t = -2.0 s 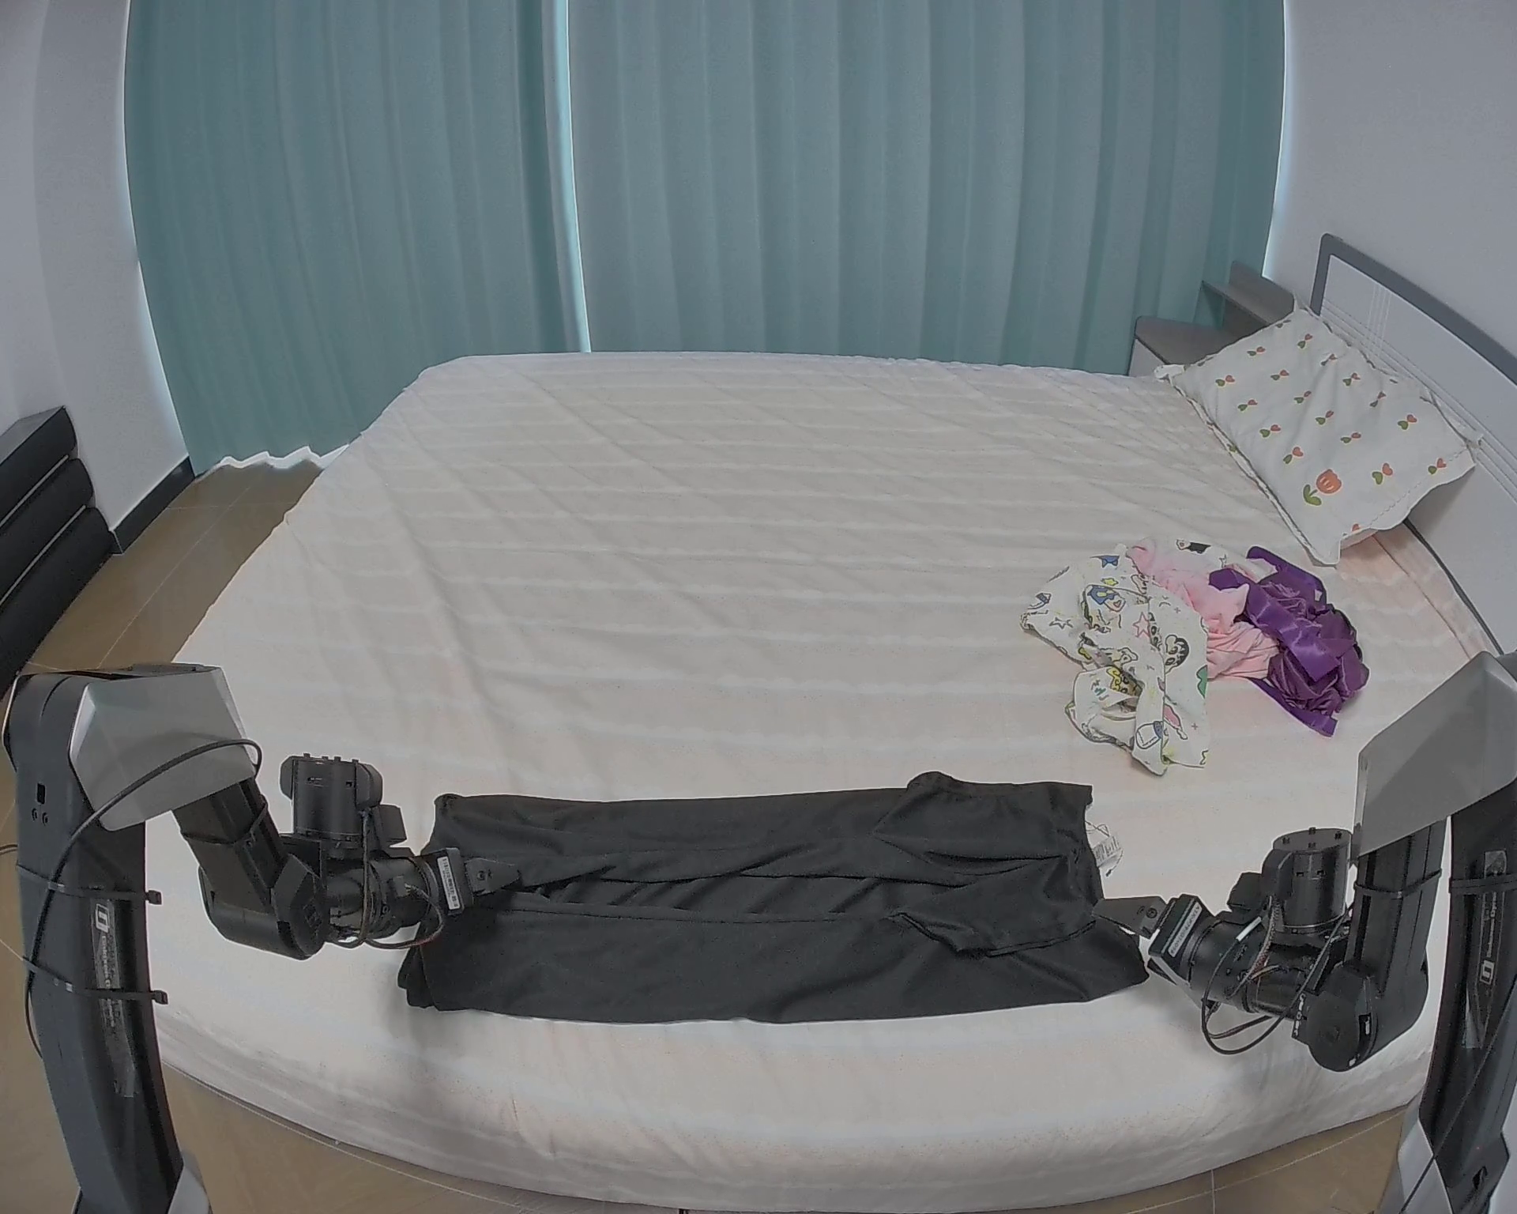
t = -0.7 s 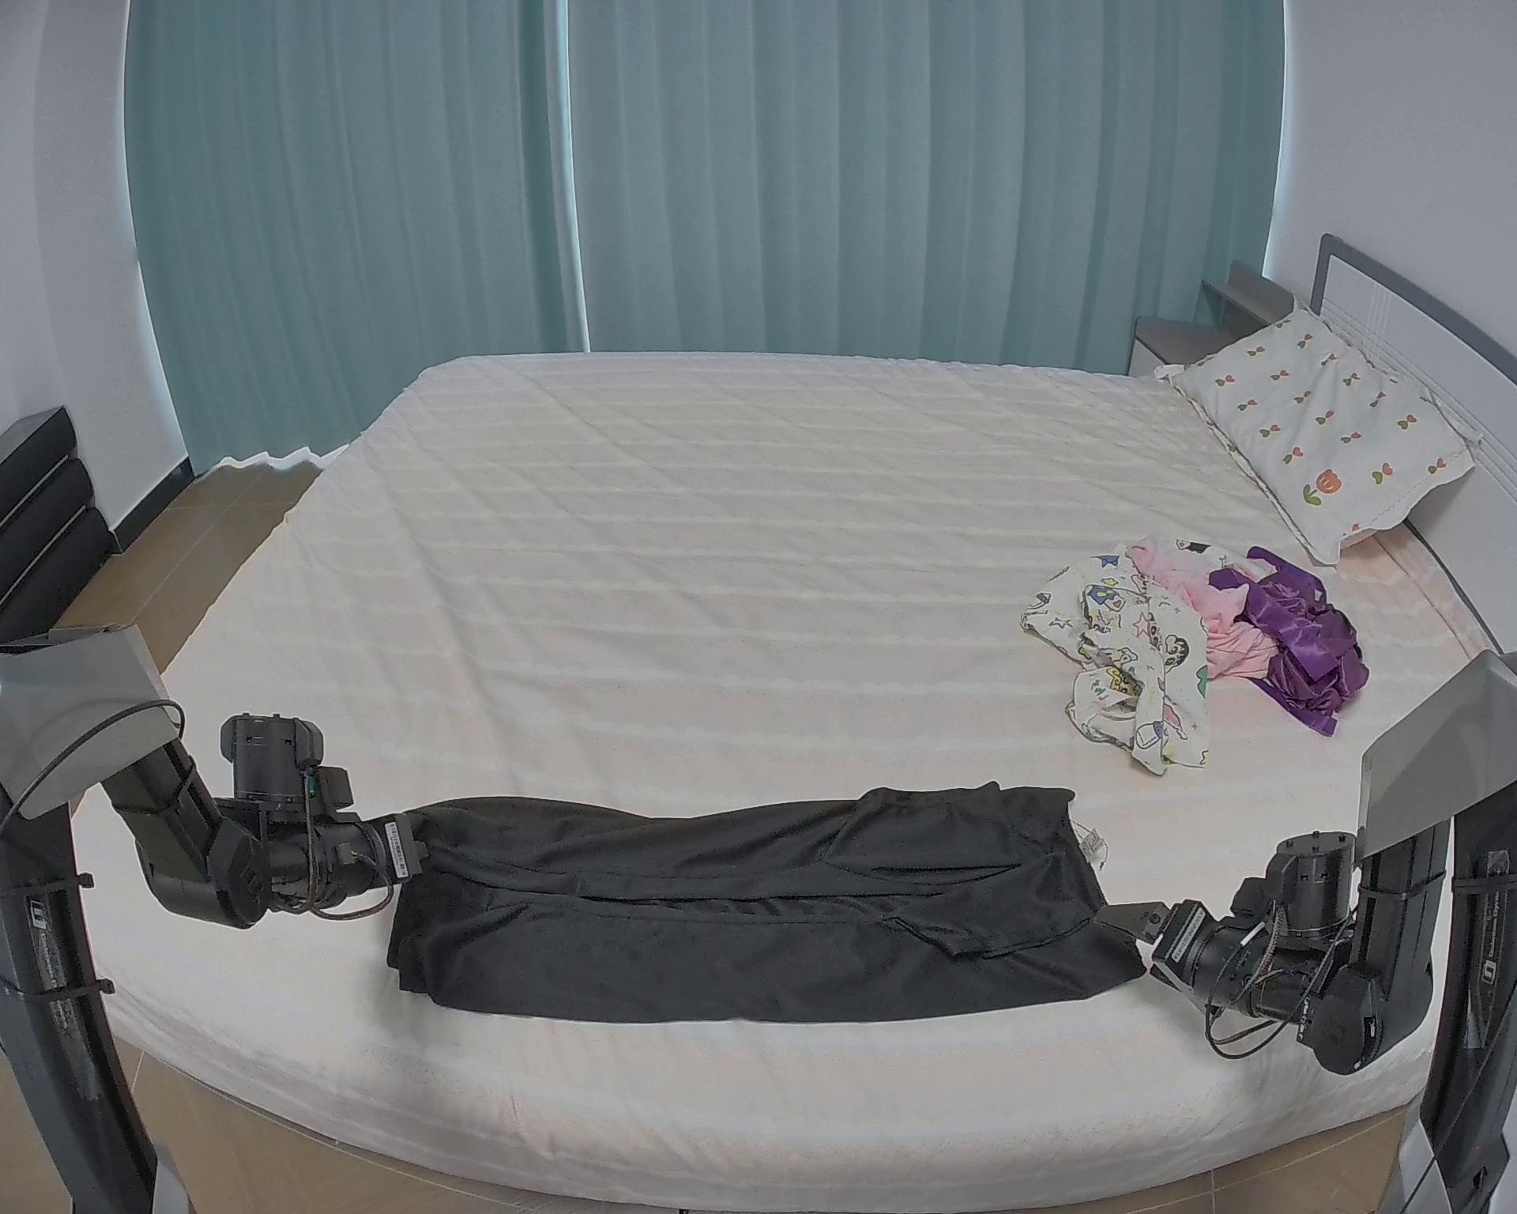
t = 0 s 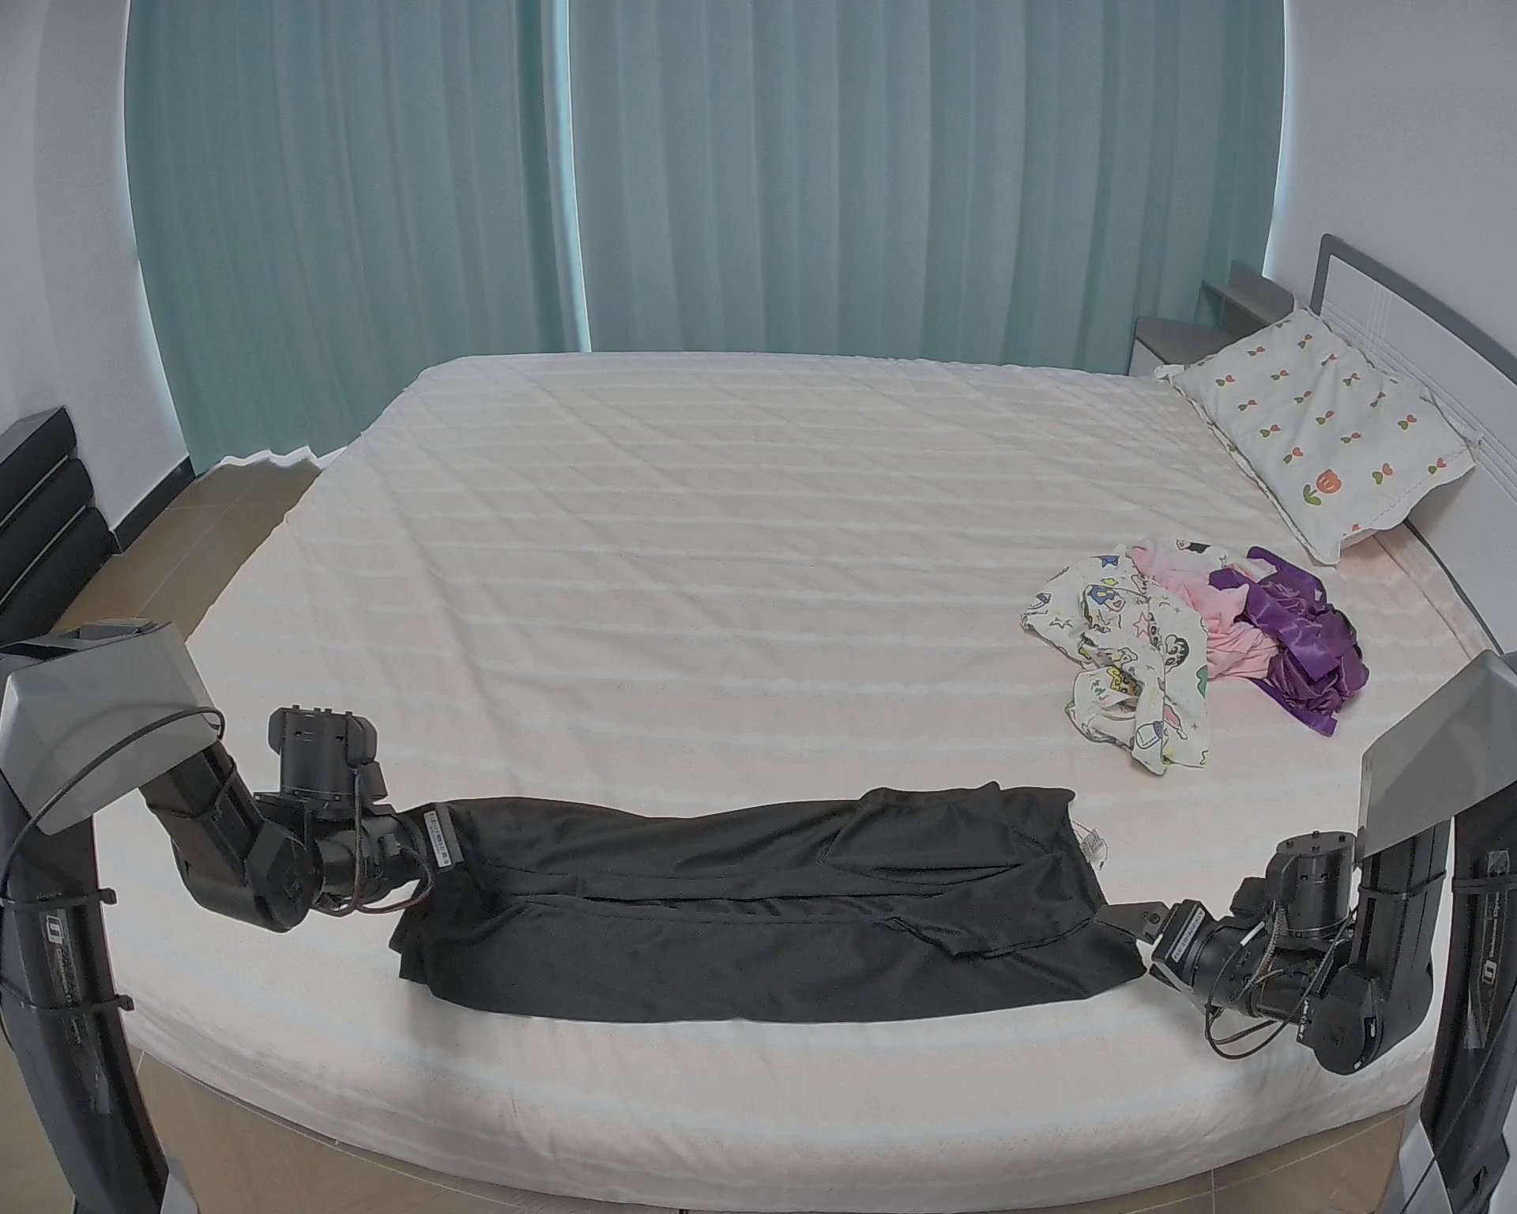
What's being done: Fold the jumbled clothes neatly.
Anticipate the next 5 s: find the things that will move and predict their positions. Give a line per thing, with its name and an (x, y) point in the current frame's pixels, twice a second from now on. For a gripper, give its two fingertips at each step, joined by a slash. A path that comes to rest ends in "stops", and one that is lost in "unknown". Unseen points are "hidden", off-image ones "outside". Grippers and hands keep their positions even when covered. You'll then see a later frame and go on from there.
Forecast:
black trousers: (761, 910) (763, 906) (726, 908) (671, 906) (631, 909) (596, 913) (562, 918) (565, 919) (568, 920) (630, 922) (633, 927)
robot's left gripper: (446, 843)/(451, 841) (490, 846)/(496, 844) (536, 842)/(542, 841) (600, 834)/(606, 833) (664, 812)/(671, 810) (673, 831)/(693, 824) (652, 829)/(744, 763) (573, 881)/(659, 811) (527, 913)/(600, 835) (497, 937)/(567, 859) (492, 940)/(557, 861)
robot's right gripper: (1102, 912)/(1154, 966) (1102, 912)/(1153, 965) (1106, 905)/(1157, 960) (1109, 904)/(1159, 961) (1108, 903)/(1157, 959) (1107, 906)/(1157, 963) (1108, 912)/(1158, 968) (1098, 918)/(1151, 971) (1051, 908)/(1119, 945) (969, 921)/(1052, 948) (933, 925)/(1020, 946)

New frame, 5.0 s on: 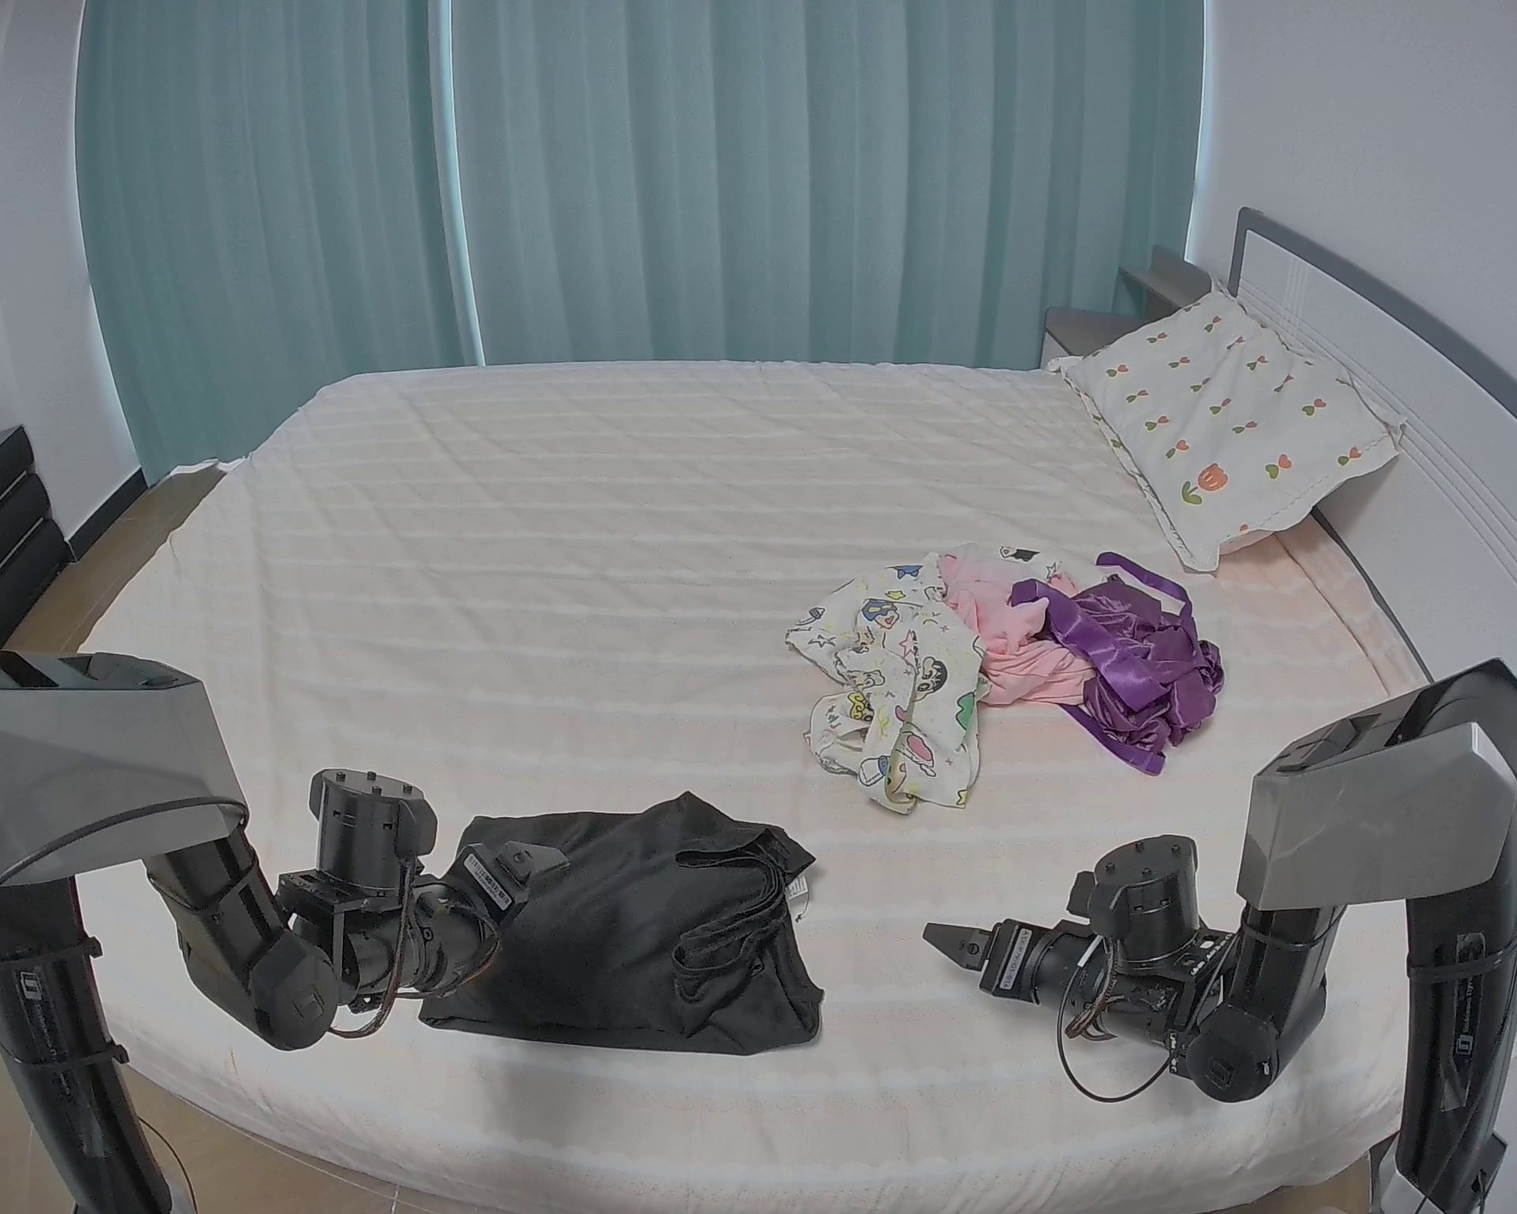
black trousers: (633, 927) (676, 929) (776, 931) (827, 938) (836, 942) stops
robot's right gripper: (933, 925)/(1020, 946) (914, 946)/(1008, 956) (893, 939)/(996, 943) (904, 952)/(1012, 943) (980, 961)/(1088, 951) (1034, 970)/(1142, 959) (1023, 996)/(1134, 978) (1004, 874)/(1109, 887) (919, 843)/(1013, 885) (859, 817)/(947, 869) (942, 750)/(1014, 809)

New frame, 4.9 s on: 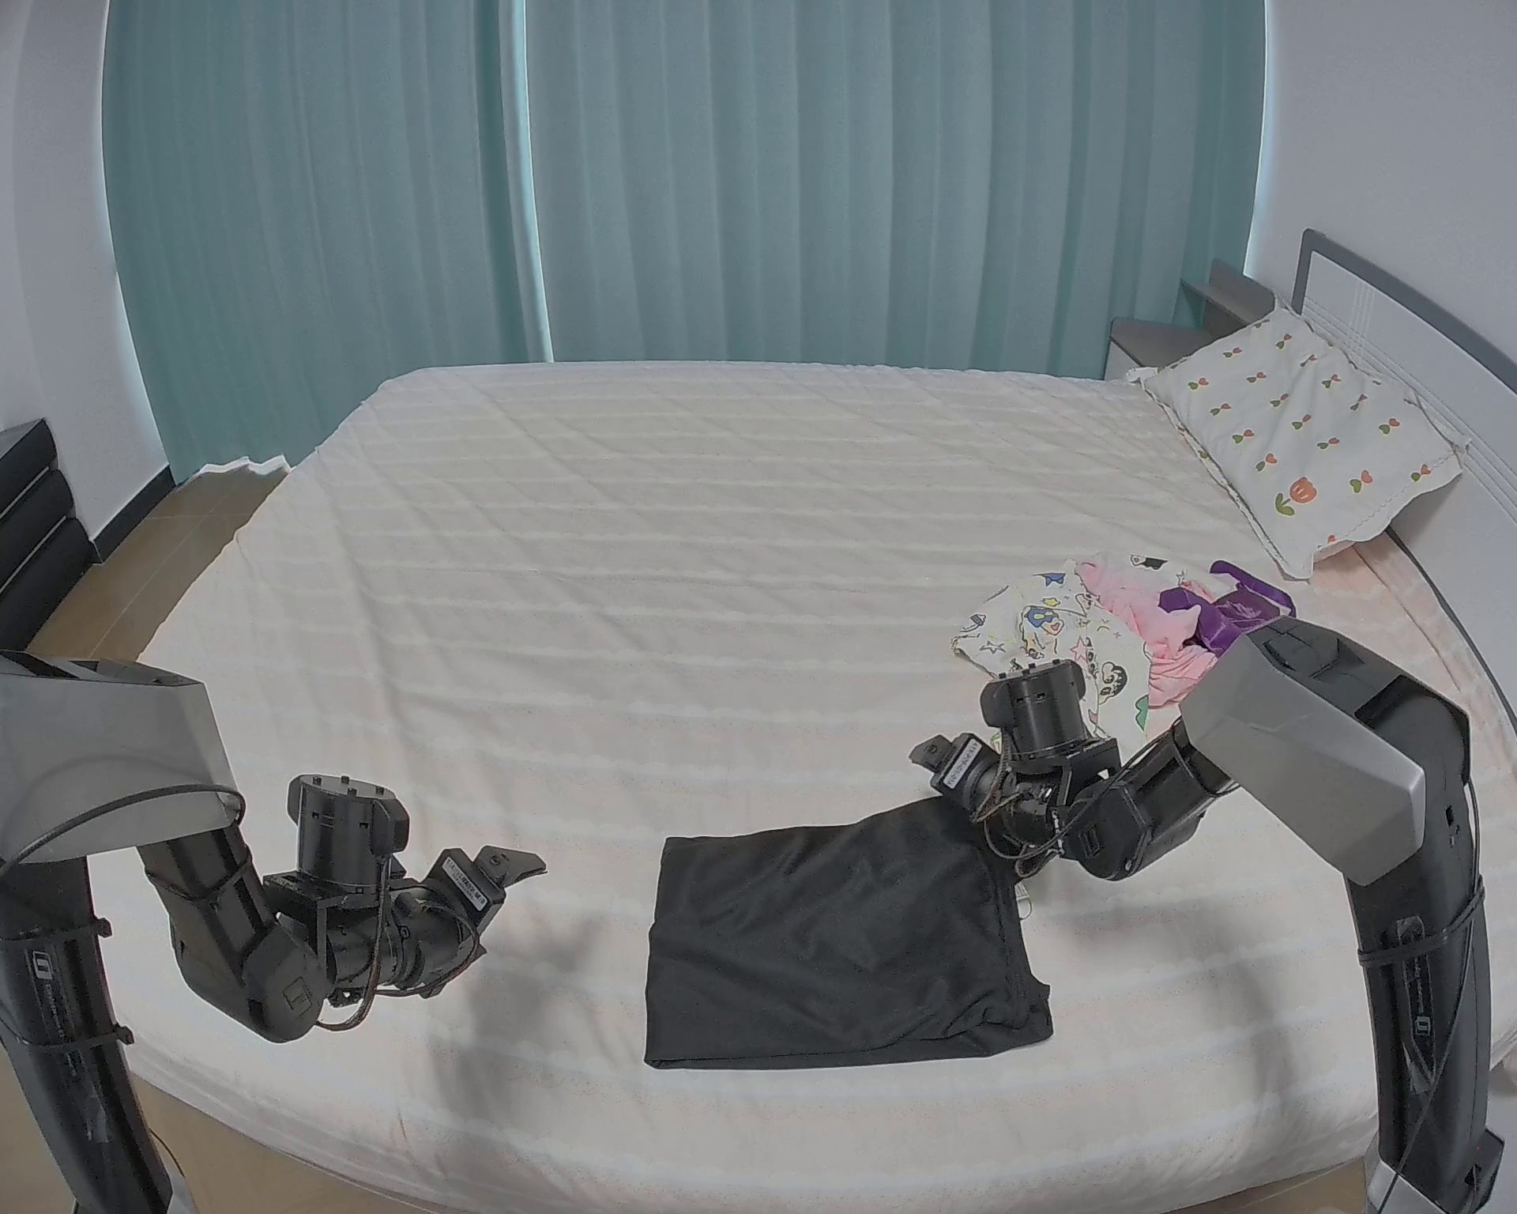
black trousers: (841, 941) (846, 939) (850, 936) (853, 934) (853, 934) (853, 934) (853, 934) (853, 934) (853, 934) (852, 923) (848, 894)
robot's right gripper: (920, 754)/(995, 812) (966, 767)/(1037, 821) (985, 807)/(993, 812) (1008, 787)/(1012, 791) (986, 762)/(1052, 820) (1007, 753)/(1077, 807) (1017, 759)/(1090, 812) (1004, 777)/(1078, 828) (997, 814)/(1070, 863) (999, 849)/(1073, 895) (992, 878)/(1067, 920)

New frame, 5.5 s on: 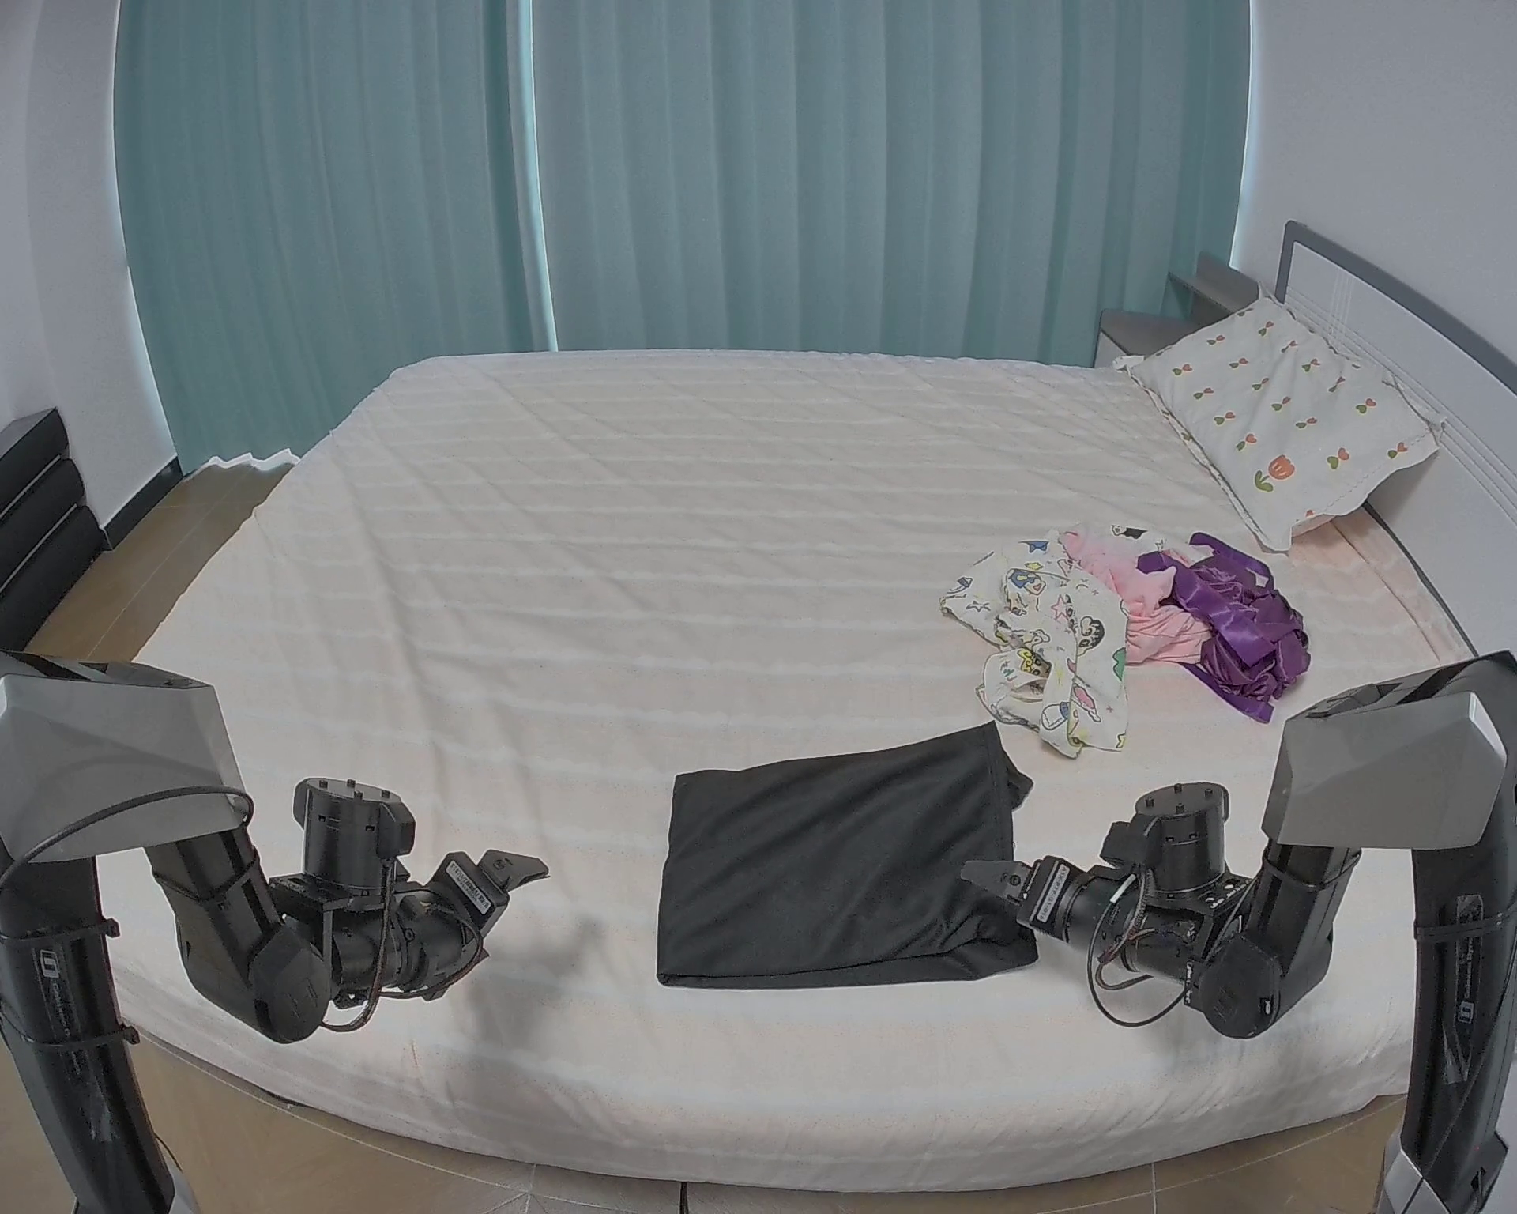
black trousers: (844, 865) (844, 861) (844, 861) (850, 861) (856, 863) (856, 864) (856, 867) (857, 885) (862, 896) stops
robot's right gripper: (971, 866)/(1042, 904) (956, 870)/(1028, 905) (1000, 908)/(1004, 909) (1035, 918)/(1039, 920) (1042, 939)/(1049, 941) (1006, 849)/(1080, 882) (965, 750)/(1037, 792) (959, 733)/(1028, 773) (1020, 770)/(1024, 772) (1005, 757)/(1047, 788) (1009, 836)/(1082, 873)

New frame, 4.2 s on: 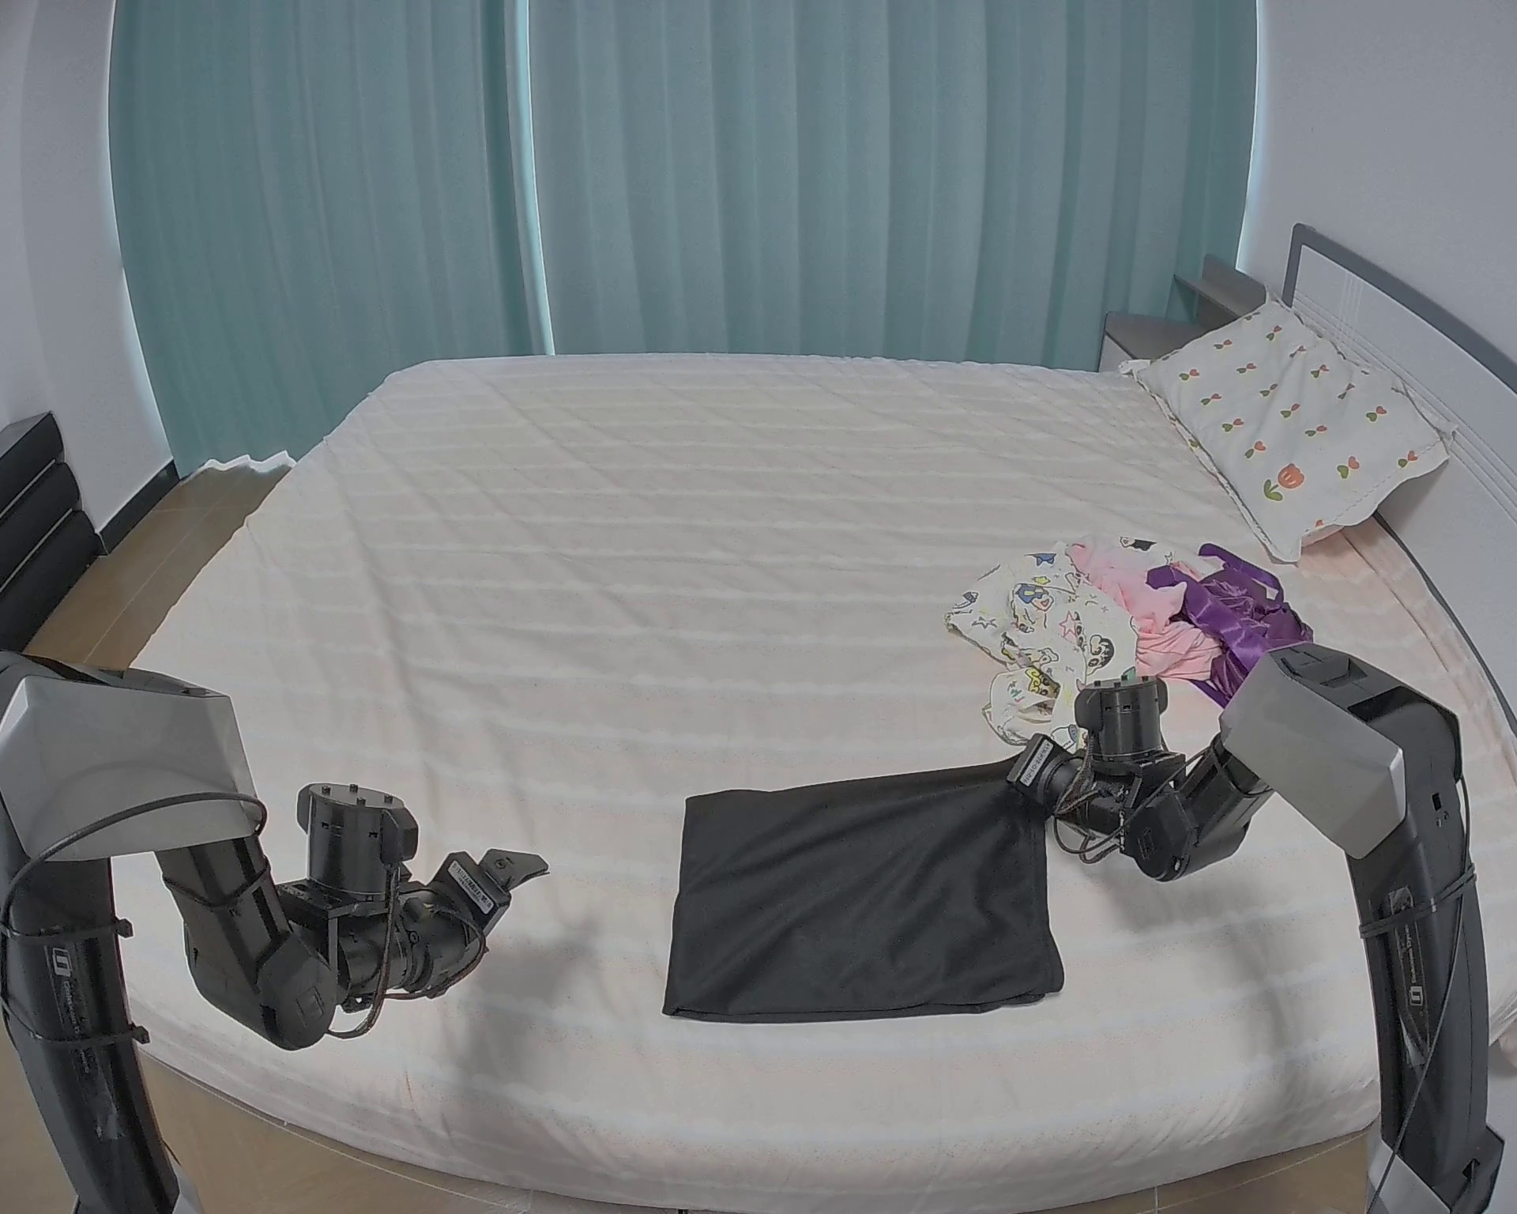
black trousers: (865, 896) (865, 896) (865, 896) (866, 897) (870, 901) (869, 901) (848, 900) (777, 904) (762, 907) (747, 910) (744, 910)
robot's left gripper: (483, 944)/(542, 866) (484, 943)/(543, 866) (484, 944)/(543, 867) (484, 944)/(543, 867) (485, 944)/(543, 867) (485, 945)/(543, 867) (485, 946)/(543, 869) (484, 945)/(543, 868) (490, 918)/(550, 841) (490, 872)/(569, 813) (505, 863)/(585, 807)
robot's right gripper: (1025, 771)/(1028, 773) (1003, 752)/(1070, 802) (1006, 903)/(1083, 926) (1015, 977)/(1048, 981) (1044, 997)/(1050, 998) (1032, 961)/(1108, 989) (1074, 898)/(1129, 957) (1071, 900)/(1124, 958) stops

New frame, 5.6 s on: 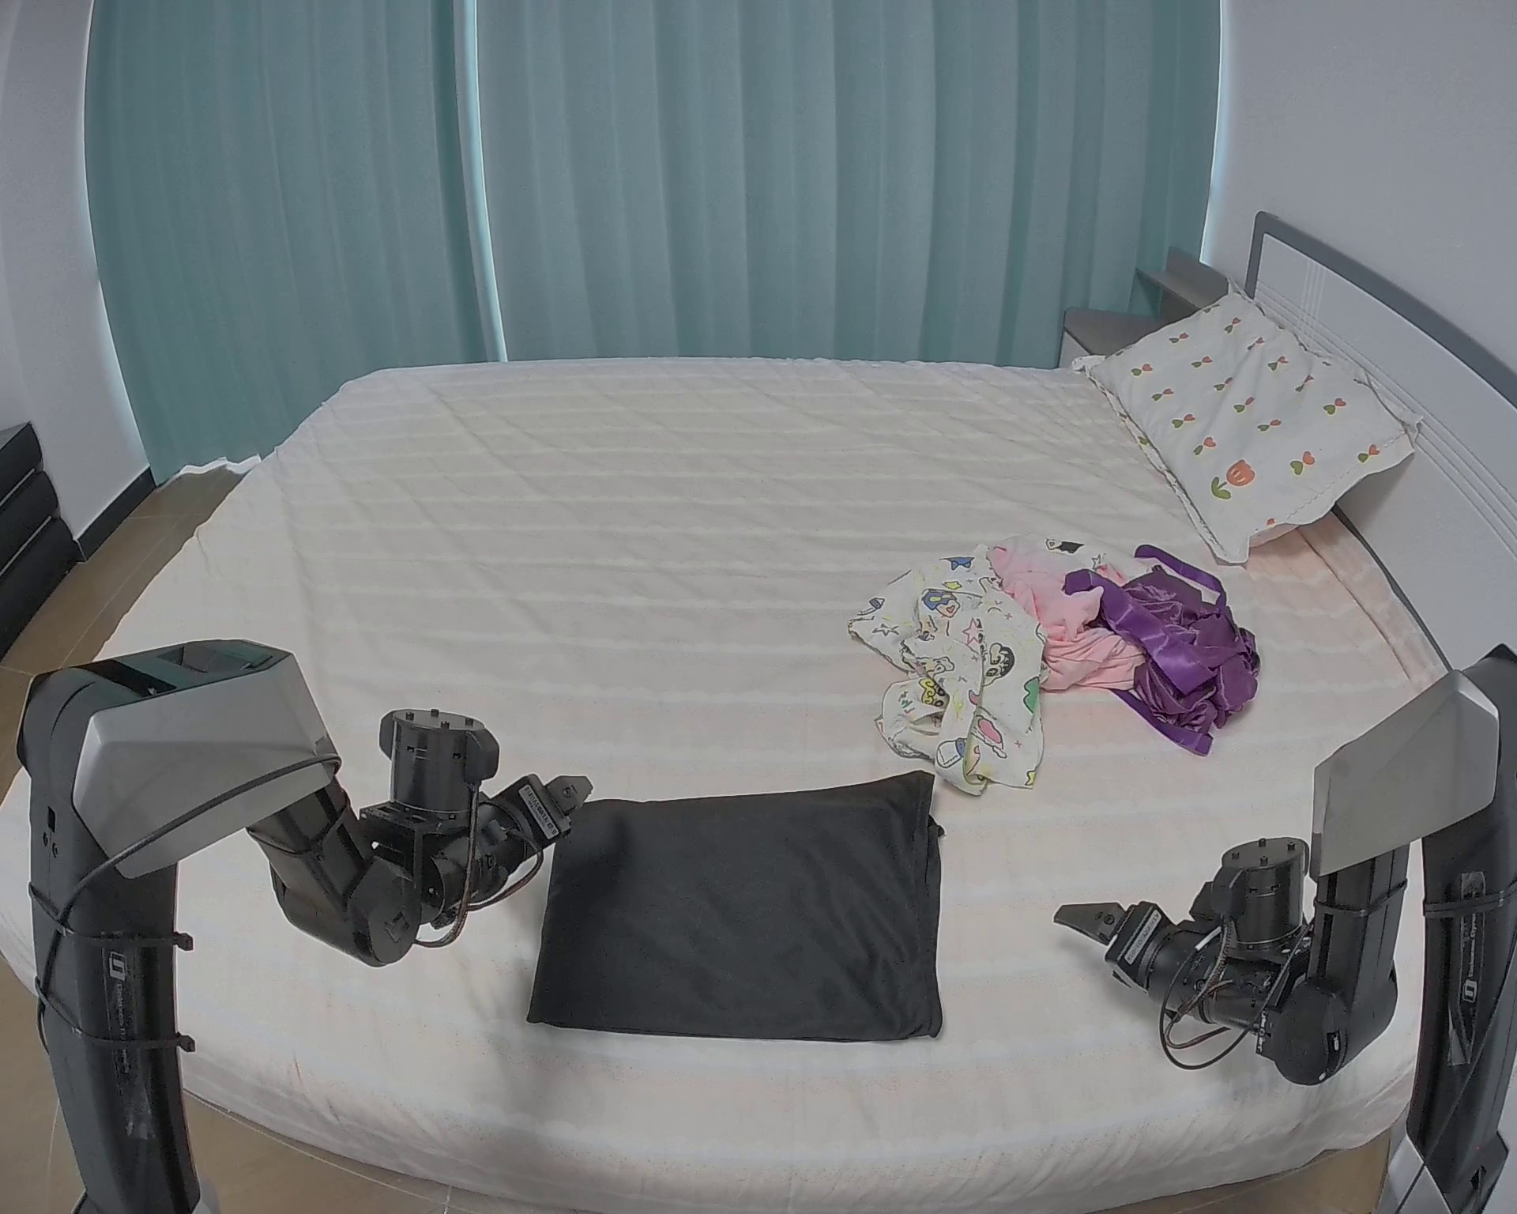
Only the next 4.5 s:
robot's left gripper: (503, 839)/(584, 786) (482, 828)/(568, 783) (489, 832)/(576, 791) (526, 869)/(612, 840) (503, 901)/(578, 860) (494, 937)/(548, 870) stops
robot's right gripper: (1062, 911)/(1118, 967) (1060, 913)/(1115, 969) (1058, 919)/(1114, 974) (1058, 921)/(1114, 975) (964, 918)/(1031, 959) (860, 885)/(944, 918) (868, 900)/(956, 921) (831, 913)/(924, 925) (832, 904)/(878, 908) (853, 907)/(860, 909)

